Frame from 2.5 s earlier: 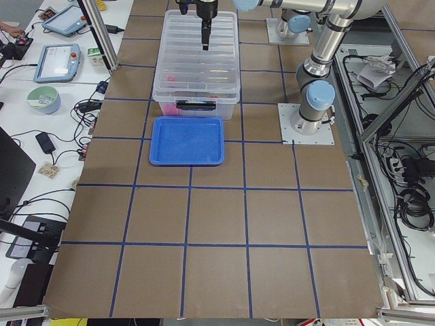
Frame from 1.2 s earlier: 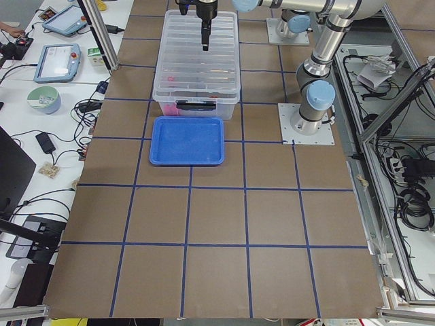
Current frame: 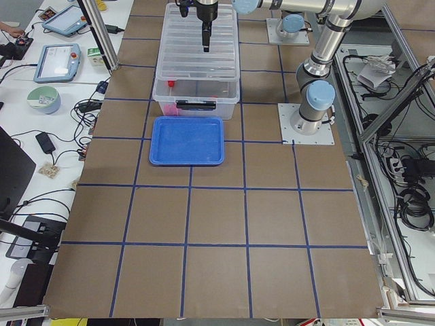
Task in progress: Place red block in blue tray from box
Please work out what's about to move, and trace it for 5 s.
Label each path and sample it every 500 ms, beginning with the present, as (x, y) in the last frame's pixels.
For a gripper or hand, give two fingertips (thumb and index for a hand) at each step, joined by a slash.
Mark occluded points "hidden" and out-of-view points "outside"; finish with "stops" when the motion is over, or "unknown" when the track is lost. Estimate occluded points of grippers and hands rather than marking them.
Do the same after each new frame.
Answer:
clear plastic box lid: (199, 41) (199, 36) (200, 32) stops
black robot gripper: (206, 52)/(206, 50) (204, 54)/(204, 52) (203, 57)/(203, 53) (201, 69)/(201, 65) (203, 83)/(203, 79) (210, 91)/(209, 87) (216, 98)/(215, 94) (215, 99)/(215, 96) (213, 100)/(214, 97) (202, 93)/(203, 90) (193, 90)/(193, 86)

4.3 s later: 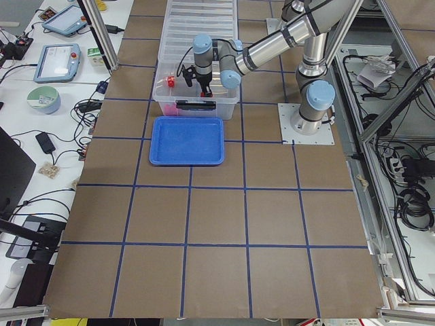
clear plastic box lid: (200, 29) (200, 29) (200, 29) (200, 29) (200, 29) (200, 29) (200, 29) (200, 29) (200, 33) (199, 40) (198, 47)
red block: (206, 95) (198, 86) (197, 100) (199, 129) (202, 139) (203, 141) stops
black robot gripper: (207, 97)/(209, 94) (197, 89)/(197, 86) (194, 104)/(194, 100) (196, 133)/(196, 129) (198, 143)/(198, 139) (198, 133)/(198, 128) (197, 114)/(197, 110) (196, 95)/(196, 91) (197, 72)/(197, 69) (199, 60)/(199, 57) (200, 50)/(200, 47)
person's hand: outside outside outside (14, 35)/(11, 41) (20, 34)/(16, 39) (24, 33)/(18, 37) stops

